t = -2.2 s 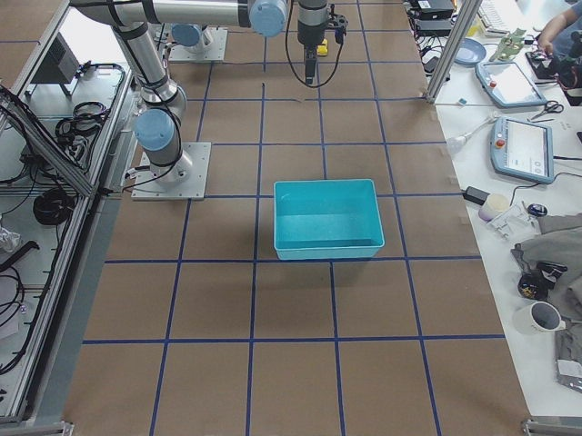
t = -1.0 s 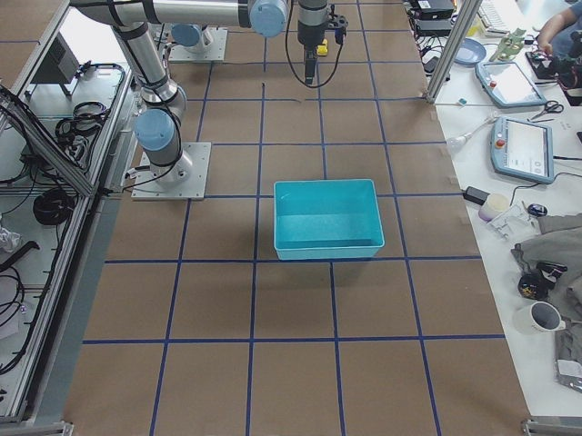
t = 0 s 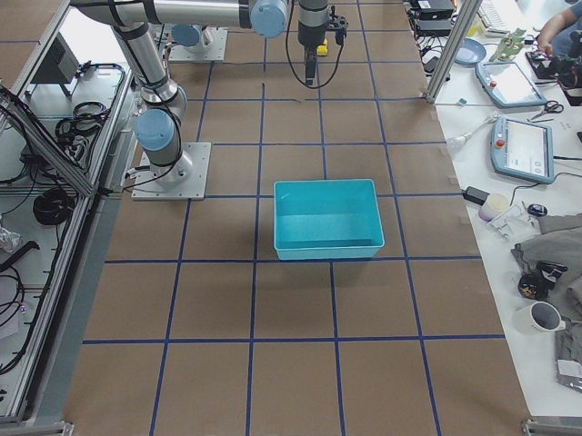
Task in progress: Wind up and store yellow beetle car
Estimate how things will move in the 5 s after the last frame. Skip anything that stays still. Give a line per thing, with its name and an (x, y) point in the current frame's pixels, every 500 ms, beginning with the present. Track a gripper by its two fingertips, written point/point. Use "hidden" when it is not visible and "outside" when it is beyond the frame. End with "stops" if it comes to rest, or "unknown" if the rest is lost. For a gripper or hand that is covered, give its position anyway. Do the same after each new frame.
robot's left gripper: outside outside outside outside outside outside outside/(311, 4) (337, 18)/(318, 18) (336, 32)/(318, 30) (332, 38)/(316, 37) (330, 44)/(316, 43)

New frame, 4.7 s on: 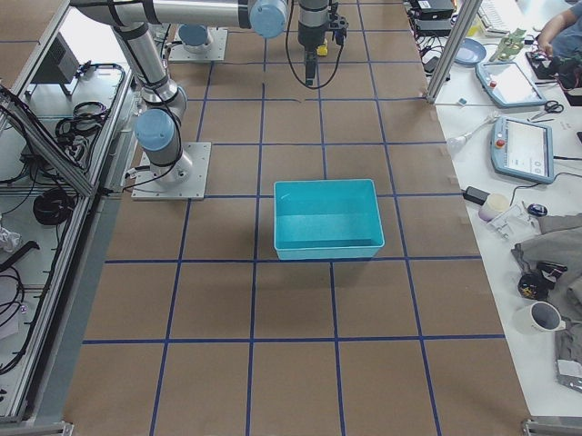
yellow beetle toy car: (322, 47) (323, 47) (323, 47) (324, 46) (323, 44) hidden hidden hidden hidden hidden (320, 127)

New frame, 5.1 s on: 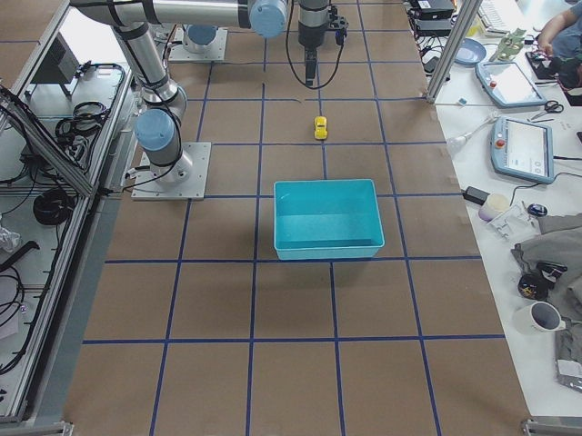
yellow beetle toy car: (320, 127) (321, 150) (321, 172) (321, 172) (321, 172) (321, 171) (323, 164) (325, 157) (327, 150) (330, 169) (332, 188)
robot's left gripper: (329, 30)/(312, 30) (329, 30)/(312, 29) (329, 29)/(312, 29) (332, 20)/(317, 25) (334, 11)/(322, 19) outside outside outside stops
robot's right gripper: (309, 67)/(309, 85) (310, 72)/(314, 91) (311, 89)/(328, 106) (313, 120)/(336, 129) (310, 155)/(333, 161) (310, 165)/(333, 170) (311, 168)/(332, 173) (318, 169)/(330, 172) (322, 144)/(334, 147) (328, 135)/(343, 139) (326, 177)/(341, 180)

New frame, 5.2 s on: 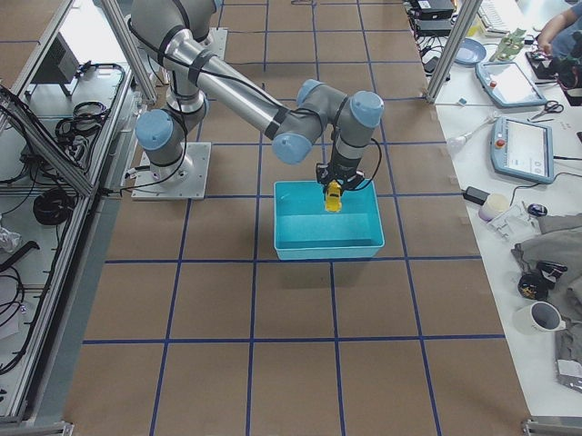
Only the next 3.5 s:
yellow beetle toy car: (333, 197) (327, 210) (324, 220) stops
robot's right gripper: (324, 192)/(339, 195) (317, 211)/(330, 214) (316, 211)/(332, 215) (320, 193)/(347, 199) (305, 144)/(325, 163) (309, 96)/(312, 118) (309, 75)/(308, 95) (306, 66)/(305, 85)

